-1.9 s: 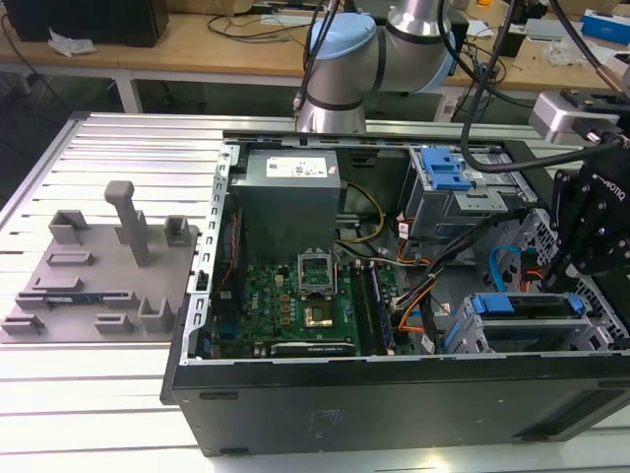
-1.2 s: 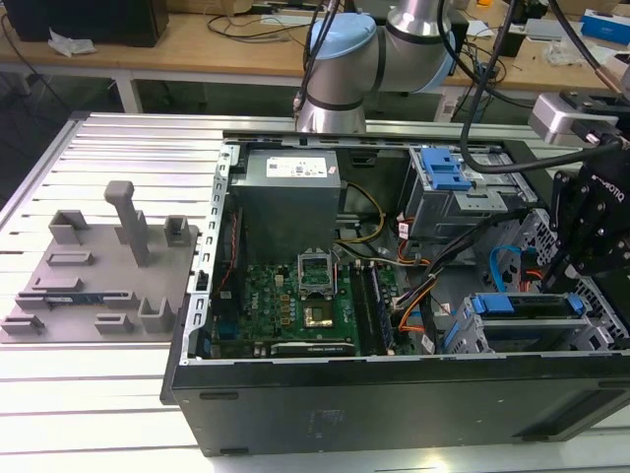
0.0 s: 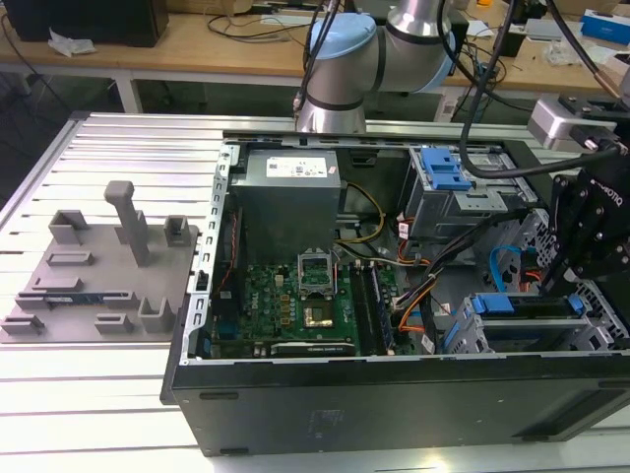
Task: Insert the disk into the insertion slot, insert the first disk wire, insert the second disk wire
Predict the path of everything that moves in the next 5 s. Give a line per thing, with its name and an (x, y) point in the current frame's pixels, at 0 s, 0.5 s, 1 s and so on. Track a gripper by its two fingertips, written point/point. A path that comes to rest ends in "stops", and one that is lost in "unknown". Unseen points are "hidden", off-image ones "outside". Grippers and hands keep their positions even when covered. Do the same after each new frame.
gripper: (558, 282)/(561, 287) (557, 284)/(560, 289) (556, 285)/(559, 290) (556, 287)/(558, 292) (555, 288)/(557, 293) (554, 290)/(557, 294) (553, 291)/(558, 299) (563, 271)/(573, 286) (572, 258)/(583, 274) stops

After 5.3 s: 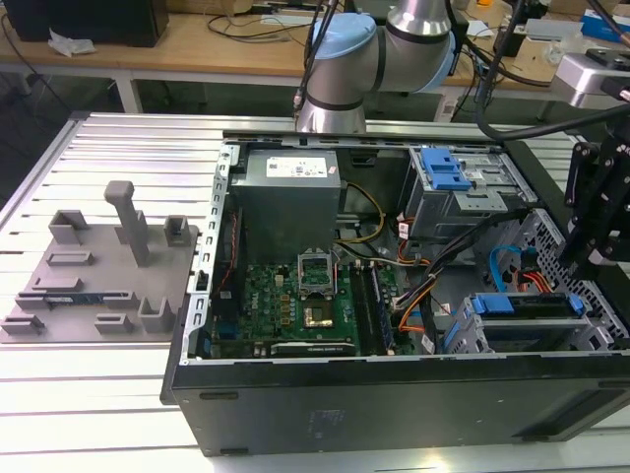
gripper: (573, 257)/(584, 272) (573, 257)/(584, 272) (573, 257)/(584, 272) (569, 248)/(580, 261) (561, 238)/(571, 250) (548, 239)/(558, 251) (541, 246)/(551, 258) (535, 250)/(545, 261) (534, 250)/(544, 261) (530, 251)/(540, 262) (530, 252)/(539, 263)

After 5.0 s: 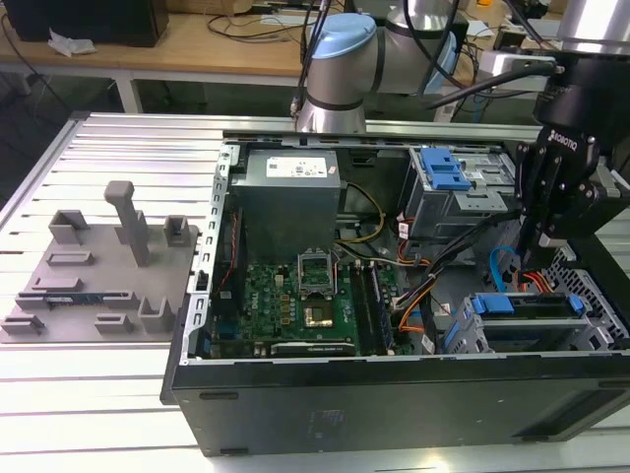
gripper: (530, 252)/(539, 263) (532, 256)/(536, 261) (533, 257)/(536, 261) (529, 254)/(531, 258) (531, 262)/(534, 266) (534, 263)/(537, 268) (540, 263)/(542, 268) (542, 270)/(544, 275) (542, 271)/(544, 275) (543, 274)/(546, 279) (543, 276)/(545, 281)

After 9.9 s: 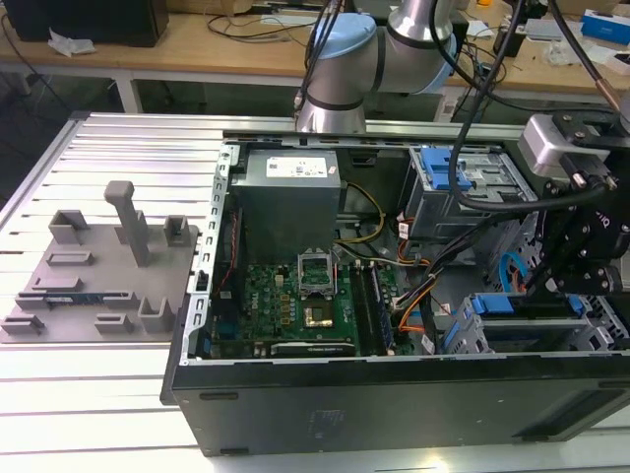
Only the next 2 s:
gripper: (540, 288)/(542, 293) (539, 289)/(541, 294) (538, 290)/(540, 295) (535, 286)/(540, 297) (540, 263)/(549, 285)

